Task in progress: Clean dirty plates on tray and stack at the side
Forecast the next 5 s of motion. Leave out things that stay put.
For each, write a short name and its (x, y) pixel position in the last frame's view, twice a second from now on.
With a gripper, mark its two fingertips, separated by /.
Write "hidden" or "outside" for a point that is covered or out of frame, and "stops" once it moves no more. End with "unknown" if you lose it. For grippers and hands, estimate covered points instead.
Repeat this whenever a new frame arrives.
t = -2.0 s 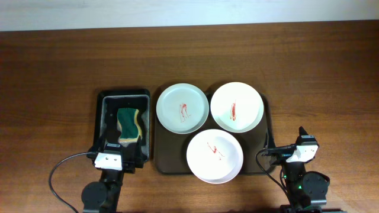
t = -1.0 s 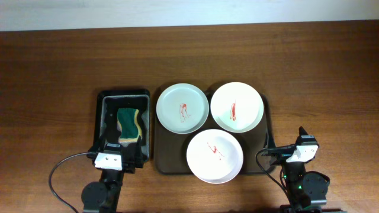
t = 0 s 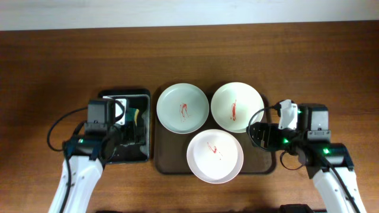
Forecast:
green and yellow sponge: (129, 125) (131, 127) (132, 129) (134, 131) (120, 102) (133, 114) (171, 127) (202, 138) (213, 149) (217, 151) (221, 152)
pale pink plate: (214, 156) (212, 155) (210, 153) (208, 152) (208, 151) (208, 151) (208, 151) (208, 151) (210, 152) stops
robot's left gripper: (113, 129)/(143, 127) (130, 132)/(130, 132) (134, 137)/(134, 137) (134, 137)/(134, 137) (115, 104)/(115, 104) (132, 129)/(132, 129) (152, 131)/(152, 131) (216, 148)/(216, 148) (200, 150)/(200, 150) (199, 153)/(199, 153) (214, 152)/(214, 152)
robot's right gripper: (248, 129)/(273, 130) (245, 133)/(268, 136) (240, 153)/(251, 155) (234, 152)/(234, 152) (233, 151)/(233, 151) (233, 151)/(233, 151) (233, 151)/(233, 151) (233, 151)/(233, 151) (235, 154)/(235, 154) stops

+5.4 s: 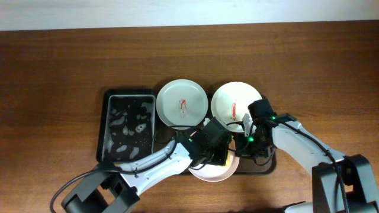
green and yellow sponge: (224, 153) (200, 143) (160, 126) (138, 122) (134, 131) (133, 134) (134, 134) (135, 135) (136, 134) (136, 134) (135, 123)
pale pink plate: (213, 154) (211, 149) (216, 144) (223, 128) (230, 105) (270, 109) (308, 124) (308, 127) stops
pale blue plate: (182, 104) (182, 104) (182, 103) (182, 103) (182, 103) (182, 103) (182, 103) (182, 112) (185, 131) (192, 139) (194, 134)
robot's left gripper: (223, 157)/(223, 157) (198, 149)/(198, 149) (158, 131)/(158, 131) (132, 138)/(132, 138) (122, 135)/(143, 132) (132, 125)/(134, 125) (125, 133)/(141, 131) (126, 138)/(142, 136) (135, 138)/(136, 138) (133, 138)/(138, 137) (136, 136)/(136, 136)
robot's right gripper: (236, 155)/(236, 155) (235, 155)/(236, 155) (237, 155)/(237, 155) (250, 127)/(250, 127) (244, 106)/(244, 106) (315, 116)/(315, 116) (298, 107)/(310, 119) (199, 120)/(210, 120) (215, 145)/(215, 145) (219, 134)/(219, 134) (220, 136)/(220, 136)

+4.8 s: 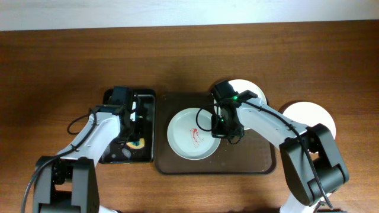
green and yellow sponge: (136, 134) (133, 110) (130, 102) (147, 111) (175, 117) (191, 124) (178, 126) (154, 120) (140, 122) (141, 130) (140, 132)
pale blue plate: (194, 134) (194, 134) (194, 133) (193, 130) (193, 131) (194, 132) (193, 133) (191, 135) (199, 129) (222, 115) (247, 103)
robot's left gripper: (134, 138)/(137, 137) (127, 111)/(127, 111) (123, 101)/(123, 101) (139, 121)/(139, 121) (155, 127)/(155, 127) (202, 133)/(202, 133) (197, 128)/(197, 128) (172, 128)/(172, 128) (138, 133)/(142, 133) (141, 145)/(144, 145) (128, 124)/(148, 124)
robot's right gripper: (220, 136)/(220, 136) (221, 137)/(221, 137) (219, 135)/(221, 135) (219, 132)/(219, 132) (220, 133)/(220, 133) (220, 134)/(220, 134) (220, 135)/(221, 135) (218, 134)/(222, 134) (224, 126)/(224, 126) (228, 112)/(228, 112) (247, 97)/(247, 97)

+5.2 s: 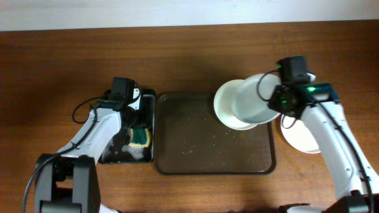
green and yellow sponge: (139, 133) (140, 133) (140, 134) (140, 134) (140, 134) (140, 134) (140, 134) (141, 134) (140, 130) (134, 117) (149, 114)
pale blue plate: (257, 99) (265, 97) (273, 95) (319, 111) (307, 127) stops
cream white plate: (240, 105) (240, 105) (240, 105) (240, 105) (240, 105) (236, 98) (213, 113) (202, 118) stops
robot's left gripper: (130, 121)/(150, 121) (137, 125)/(148, 125) (134, 127)/(153, 126) (134, 128)/(153, 127) (133, 129)/(153, 128) (133, 130)/(153, 129) (133, 130)/(153, 129) (143, 135)/(143, 135) (138, 133)/(147, 132) (122, 114)/(122, 114) (114, 105)/(114, 105)
robot's right gripper: (285, 104)/(285, 104) (251, 109)/(251, 109) (255, 102)/(255, 102) (342, 128)/(342, 128) (298, 104)/(303, 108) (259, 105)/(259, 105) (225, 118)/(235, 120) (226, 123)/(227, 123) stops

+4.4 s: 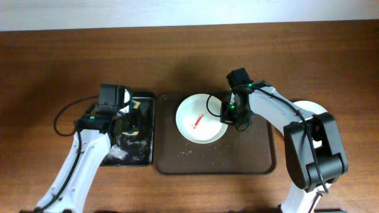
green and yellow sponge: (131, 118) (146, 115) (160, 112) (174, 109) (195, 118) (185, 128) (165, 129) (139, 125) (133, 130) (130, 132) (130, 132)
cream white plate: (202, 118) (202, 118) (202, 118) (202, 118) (200, 123) (198, 129) (197, 131) (197, 131) (203, 123) (210, 107) (216, 97)
robot's left gripper: (130, 121)/(130, 121) (116, 109)/(116, 109) (124, 125)/(124, 125) (171, 111)/(171, 111) (190, 128)/(190, 128) (194, 125)/(194, 125) (197, 136)/(197, 136) (140, 124)/(140, 124) (112, 134)/(141, 127) (114, 138)/(143, 130) (114, 137)/(143, 130)
robot's right gripper: (226, 123)/(227, 123) (227, 123)/(227, 123) (227, 123)/(227, 123) (227, 124)/(227, 124) (224, 129)/(224, 129) (221, 130)/(221, 130) (221, 130)/(221, 130) (222, 130)/(222, 130) (221, 130)/(221, 130) (243, 107)/(243, 107) (236, 96)/(236, 95)

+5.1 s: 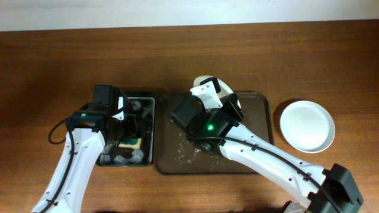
cream white plate: (217, 96) (221, 94) (266, 92) (298, 112) (308, 127) stops
robot's left gripper: (114, 137)/(143, 130) (114, 137)/(143, 130) (114, 137)/(143, 130) (114, 137)/(143, 130) (113, 136)/(142, 130) (102, 151)/(135, 148) (101, 150)/(134, 149) (101, 151)/(135, 149) (101, 151)/(135, 150) (101, 151)/(135, 150) (100, 130)/(132, 131)
robot's right gripper: (235, 95)/(235, 95) (237, 90)/(237, 90) (252, 85)/(252, 85) (333, 128)/(333, 128) (269, 114)/(284, 120) (272, 130)/(306, 130) (283, 145)/(319, 143) (283, 122)/(319, 121) (267, 129)/(297, 128) stops

